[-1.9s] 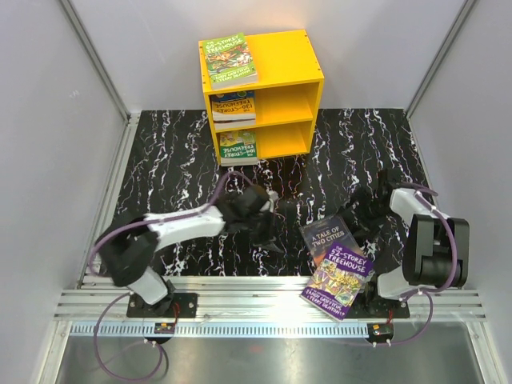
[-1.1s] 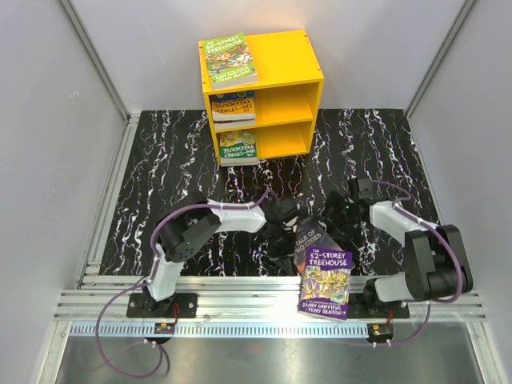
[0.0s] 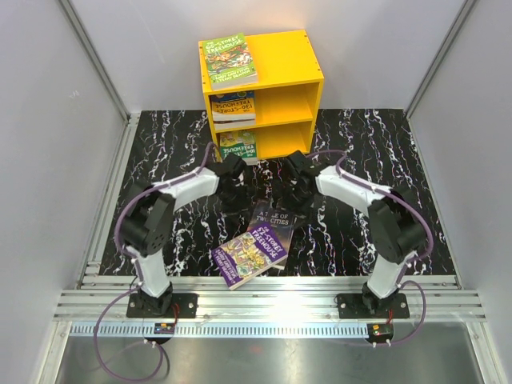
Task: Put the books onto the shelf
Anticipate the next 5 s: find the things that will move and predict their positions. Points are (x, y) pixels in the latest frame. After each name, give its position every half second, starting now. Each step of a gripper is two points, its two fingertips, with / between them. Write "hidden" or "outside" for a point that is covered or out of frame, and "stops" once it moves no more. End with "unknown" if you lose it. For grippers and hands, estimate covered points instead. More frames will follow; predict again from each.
purple Treehouse book: (250, 255) (250, 255) (251, 259) (255, 262) (255, 260) (253, 236) (253, 210) (255, 197) (250, 191) (246, 185) (245, 142)
robot's left gripper: (240, 222)/(249, 220) (217, 244)/(240, 238) (226, 252)/(248, 245) (229, 270)/(251, 261) (230, 273)/(252, 264) (229, 244)/(249, 237) (220, 220)/(238, 213) (232, 193)/(243, 189) (214, 191)/(230, 187) (239, 187)/(240, 186) (232, 162)/(235, 161)
robot's right gripper: (269, 219)/(293, 228) (263, 263)/(288, 271) (254, 266)/(279, 274) (253, 270)/(275, 278) (265, 269)/(268, 270) (264, 242)/(268, 243) (264, 213)/(267, 215) (261, 201)/(264, 203) (258, 198)/(260, 201) (258, 194)/(260, 196) (255, 176)/(269, 190)

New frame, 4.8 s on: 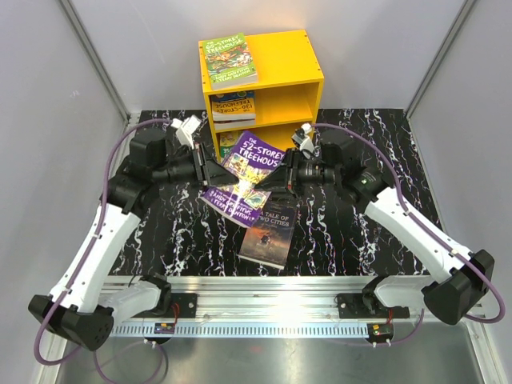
purple Treehouse book: (244, 179) (246, 65) (235, 43) (231, 49) (227, 55) (224, 58) (219, 58) (199, 73) (192, 112) (195, 128) (197, 129)
robot's left gripper: (234, 178)/(237, 177) (232, 68)/(234, 66) (226, 44)/(226, 40) (223, 52)/(223, 48) (209, 62)/(218, 39) (205, 76)/(220, 56) (193, 86)/(207, 66) (185, 88)/(193, 75) (186, 100)/(198, 78) (173, 147)/(192, 131) (171, 150)/(186, 133)
robot's right gripper: (257, 188)/(260, 191) (272, 178)/(285, 191) (283, 193)/(299, 206) (279, 191)/(297, 204) (279, 193)/(296, 206) (280, 196)/(297, 209) (282, 197)/(299, 210) (280, 197)/(298, 210) (280, 196)/(297, 209) (282, 203)/(300, 217) (281, 203)/(301, 219)

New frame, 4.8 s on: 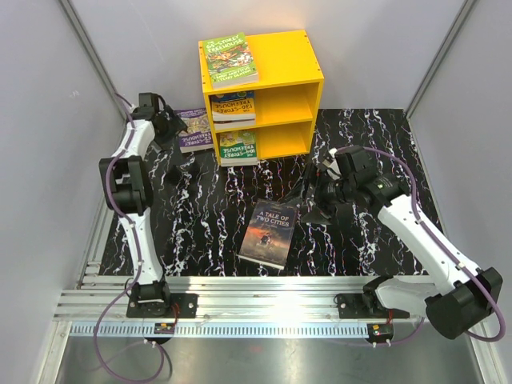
purple Treehouse book: (197, 130) (197, 128) (198, 127) (198, 127) (196, 141) (201, 174) (208, 196) (213, 212) (213, 209) (236, 201) (271, 201)
robot's left gripper: (168, 149)/(185, 132) (180, 141)/(193, 124) (186, 133)/(194, 115) (193, 127)/(193, 126) (191, 141)/(191, 140) (193, 173)/(194, 172) (206, 214)/(206, 214) (207, 214)/(207, 213) (211, 207)/(211, 206) (196, 207)/(210, 189) (221, 204)/(242, 189)
robot's right gripper: (282, 203)/(302, 219) (278, 201)/(298, 219) (276, 199)/(296, 217) (276, 198)/(295, 216) (268, 192)/(287, 209) (255, 184)/(269, 202) (231, 207)/(243, 224) (226, 206)/(238, 222) (223, 203)/(233, 218) (236, 198)/(239, 202) (285, 189)/(289, 192)

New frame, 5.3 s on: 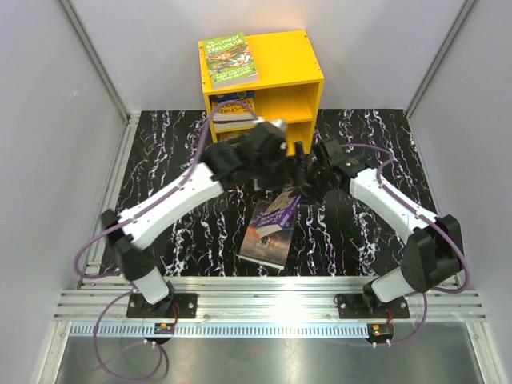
purple Treehouse book: (280, 210) (285, 220) (284, 212) (281, 193) (261, 133) (241, 73) (232, 46) (228, 52) stops
robot's left gripper: (279, 186)/(308, 182) (279, 208)/(303, 218) (283, 215)/(299, 225) (282, 210)/(285, 212) (217, 95)/(221, 93) (225, 53)/(226, 50) (220, 61)/(223, 53) (208, 68)/(218, 47) (205, 80)/(220, 61) (177, 118)/(196, 100) (204, 229)/(226, 218)
robot's right gripper: (291, 197)/(295, 201) (296, 206)/(300, 209) (291, 196)/(296, 199) (288, 179)/(312, 195) (344, 155)/(368, 175) (337, 178)/(362, 197) (336, 177)/(362, 196) (333, 177)/(358, 195) (329, 182)/(354, 200) (320, 196)/(343, 213) (302, 237)/(319, 255)

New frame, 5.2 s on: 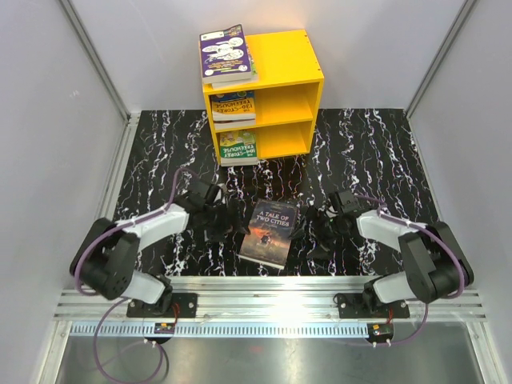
dark Tale of Two Cities book: (269, 234) (274, 232) (279, 219) (282, 205) (283, 205) (285, 199) (288, 171) (259, 164) (221, 209) (210, 243) (210, 242)
robot's left gripper: (227, 239)/(249, 232) (250, 238)/(269, 228) (255, 235)/(273, 227) (257, 210)/(269, 201) (260, 217)/(274, 210) (265, 208)/(267, 207) (269, 184)/(271, 183) (237, 41)/(237, 39) (214, 31)/(215, 14) (182, 191)/(201, 175) (172, 234)/(192, 216)
robot's right gripper: (290, 239)/(307, 256) (287, 237)/(288, 238) (292, 220)/(293, 221) (301, 210)/(302, 211) (300, 206)/(301, 207) (303, 204)/(304, 205) (297, 189)/(310, 202) (322, 191)/(337, 202) (322, 206)/(340, 219) (274, 224)/(294, 239) (240, 214)/(258, 227)

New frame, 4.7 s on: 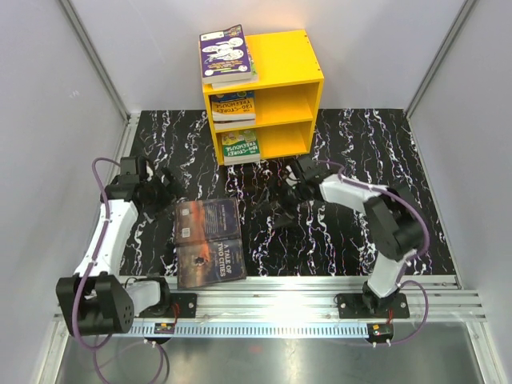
dark Tale of Two Cities book: (210, 242) (210, 242) (209, 241) (206, 237) (213, 234) (217, 218) (219, 195) (226, 182) (217, 187) (211, 185) (204, 172)
robot's left gripper: (168, 213)/(188, 196) (176, 238)/(196, 221) (177, 238)/(196, 221) (167, 213)/(190, 200) (160, 193)/(187, 180) (181, 220)/(199, 198) (194, 212)/(209, 188) (204, 175)/(206, 172) (194, 181)/(197, 178) (193, 171)/(196, 169) (188, 161)/(191, 159)
robot's right gripper: (254, 212)/(272, 227) (224, 216)/(241, 229) (235, 225)/(235, 225) (231, 216)/(231, 216) (235, 215)/(235, 216) (239, 198)/(239, 198) (237, 186)/(237, 187) (239, 194)/(240, 194) (248, 162)/(259, 187) (223, 186)/(229, 215) (202, 187)/(204, 215)

